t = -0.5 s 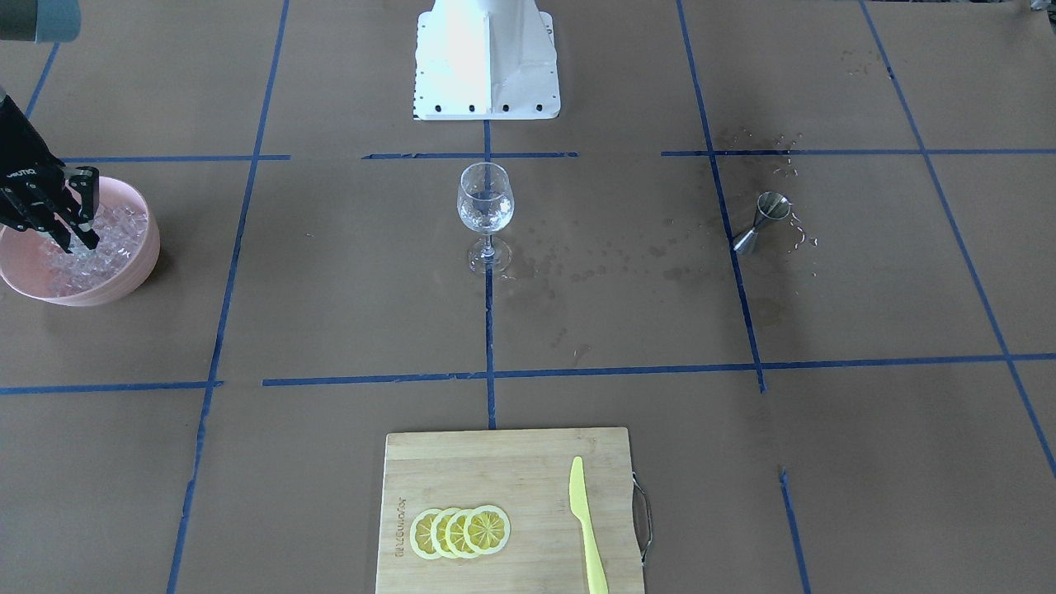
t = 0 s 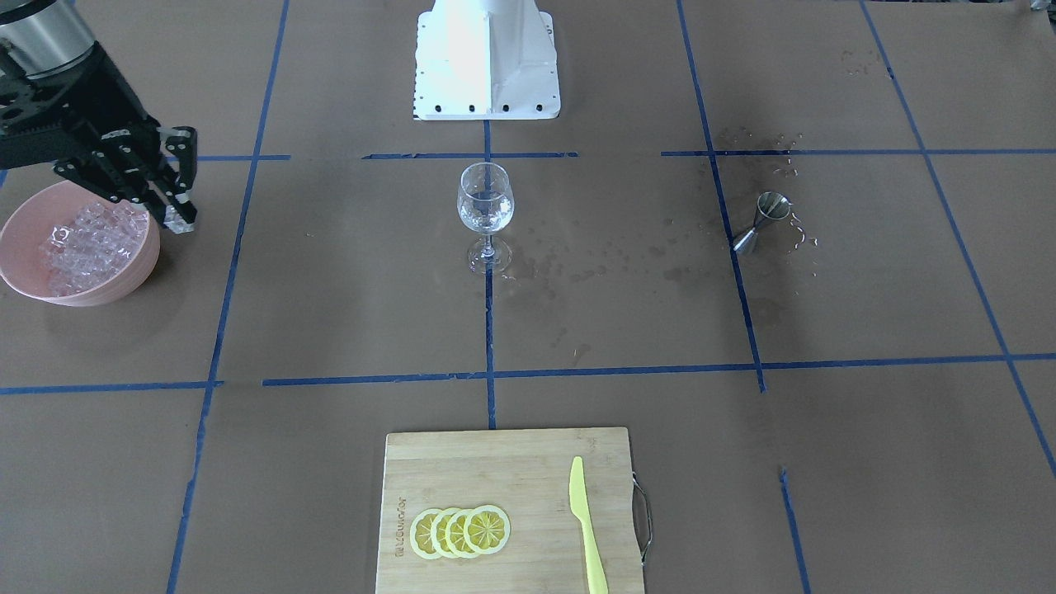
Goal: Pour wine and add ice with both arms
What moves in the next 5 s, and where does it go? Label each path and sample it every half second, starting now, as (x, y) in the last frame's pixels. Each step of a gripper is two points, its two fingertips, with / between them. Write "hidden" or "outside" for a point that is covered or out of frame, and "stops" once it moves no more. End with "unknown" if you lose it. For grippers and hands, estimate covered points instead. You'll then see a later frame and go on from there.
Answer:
clear ice cube: (178, 219) (289, 202) (400, 185) (482, 175) (483, 190) (485, 204) stops
robot's right gripper: (200, 220)/(181, 224) (349, 182)/(331, 183) (467, 183)/(450, 183) (500, 177)/(483, 177) (499, 172)/(482, 172) (515, 165)/(468, 164) (460, 183)/(387, 185) (271, 224)/(186, 238) outside outside outside

